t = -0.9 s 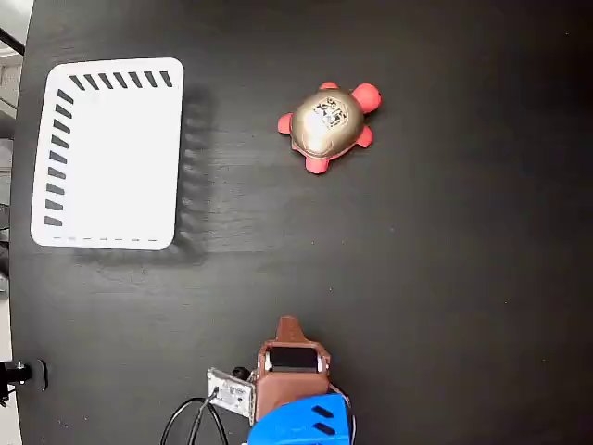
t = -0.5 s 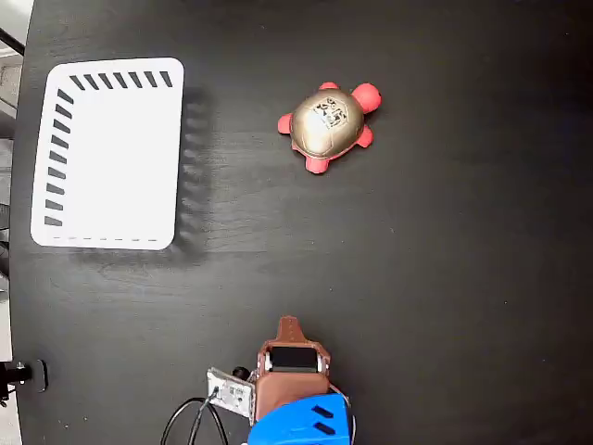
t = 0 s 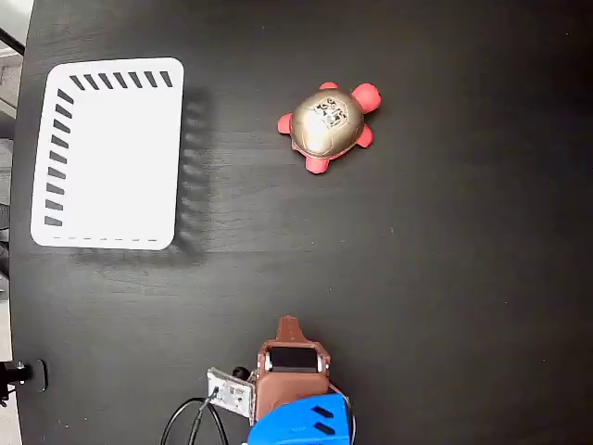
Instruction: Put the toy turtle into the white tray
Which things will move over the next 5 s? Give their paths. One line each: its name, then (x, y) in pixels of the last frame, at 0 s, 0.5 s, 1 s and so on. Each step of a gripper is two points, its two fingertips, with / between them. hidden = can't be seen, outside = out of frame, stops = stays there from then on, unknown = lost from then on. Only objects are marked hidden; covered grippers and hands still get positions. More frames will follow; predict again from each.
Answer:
gold and red toy turtle: (328, 125) (328, 125) (328, 125) (328, 125) (328, 125) (328, 125) (328, 125) (327, 124) (327, 123) (321, 122) (242, 131)
brown robot gripper: (288, 317)/(289, 324) (288, 316)/(289, 324) (282, 308)/(283, 316) (303, 241)/(304, 253) (323, 175)/(326, 190) (325, 122)/(339, 160) (313, 78)/(346, 152) (313, 87)/(344, 150) (312, 96)/(342, 148) (306, 104)/(335, 147) (227, 110)/(259, 160)

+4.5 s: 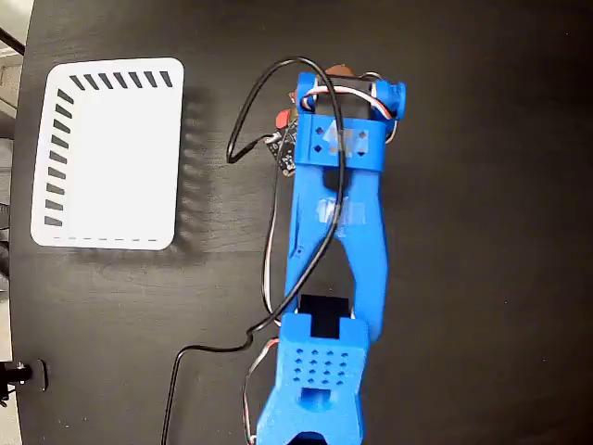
gold and red toy turtle: (326, 121) (247, 130) (168, 139) (95, 148) (97, 152) (100, 154) (103, 157) stops
brown robot gripper: (311, 104)/(340, 146) (232, 110)/(264, 159) (152, 116)/(188, 171) (78, 122)/(117, 183) (78, 125)/(115, 184) (81, 128)/(118, 184) (72, 121)/(118, 184) (69, 119)/(122, 187) (154, 174)/(187, 224) (238, 229)/(251, 261) (293, 280)/(294, 297)

